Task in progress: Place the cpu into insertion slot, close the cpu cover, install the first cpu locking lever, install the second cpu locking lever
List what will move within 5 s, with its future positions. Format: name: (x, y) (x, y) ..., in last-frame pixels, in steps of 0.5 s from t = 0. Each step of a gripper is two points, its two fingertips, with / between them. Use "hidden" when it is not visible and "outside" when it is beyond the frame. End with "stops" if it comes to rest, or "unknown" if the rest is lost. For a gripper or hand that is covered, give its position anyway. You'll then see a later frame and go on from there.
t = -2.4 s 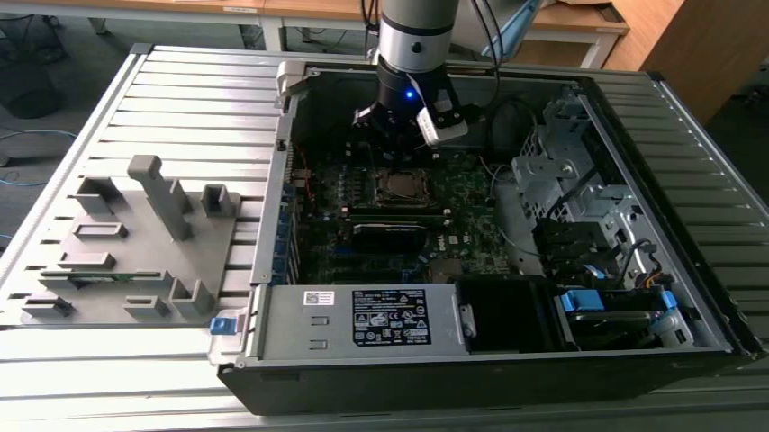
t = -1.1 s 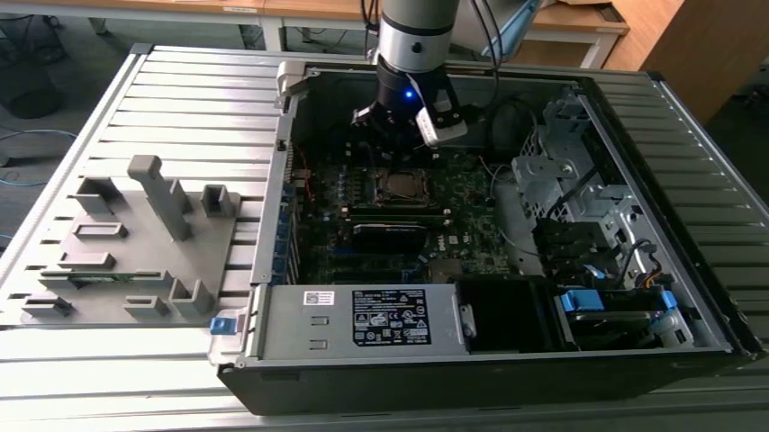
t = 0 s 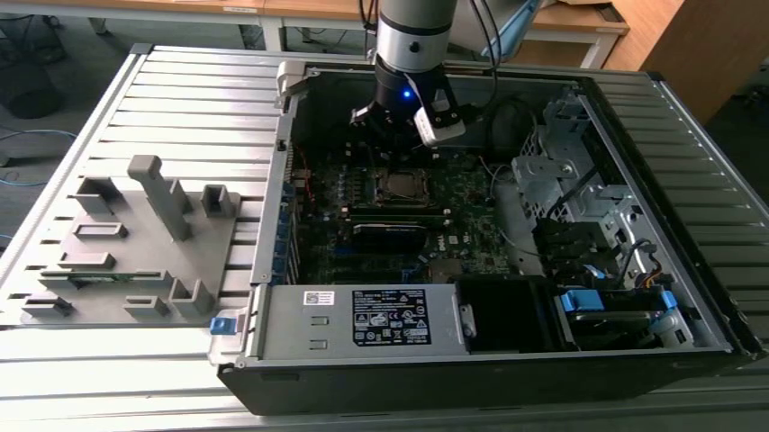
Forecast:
gripper: (396, 171)/(396, 171) (396, 169)/(396, 169) (397, 165)/(396, 165) (397, 162)/(397, 162) (397, 162)/(397, 162) (393, 163)/(392, 163) (385, 163)/(385, 163) (381, 163)/(381, 163) (375, 163)/(374, 163) (372, 160)/(371, 160) (368, 157)/(368, 157)

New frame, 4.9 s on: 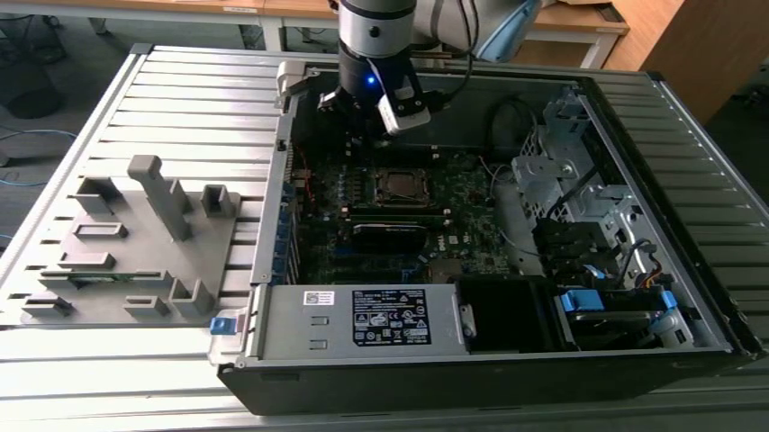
metal cpu locking lever: (370, 155) (370, 155) (370, 155) (370, 155) (370, 155) (370, 155) (370, 155) (374, 153) (379, 153) (387, 156) (395, 158)
gripper: (369, 157)/(369, 157) (365, 153)/(365, 153) (365, 153)/(364, 153) (365, 149)/(364, 149) (363, 149)/(362, 149) (361, 147)/(361, 147) (361, 143)/(360, 143) (364, 143)/(363, 143) (373, 143)/(372, 143) (382, 143)/(382, 143) (386, 143)/(386, 143)

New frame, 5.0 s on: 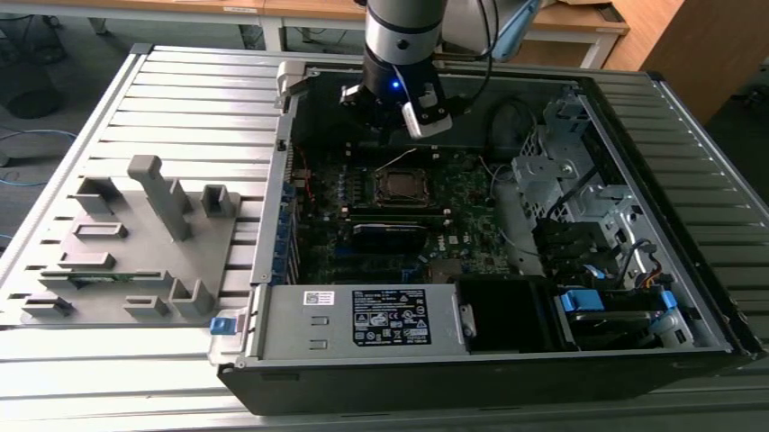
gripper: (386, 143)/(386, 143) (386, 145)/(386, 145) (387, 149)/(386, 149) (388, 151)/(387, 151) (391, 152)/(391, 152) (396, 154)/(396, 154) (398, 154)/(398, 154) stops

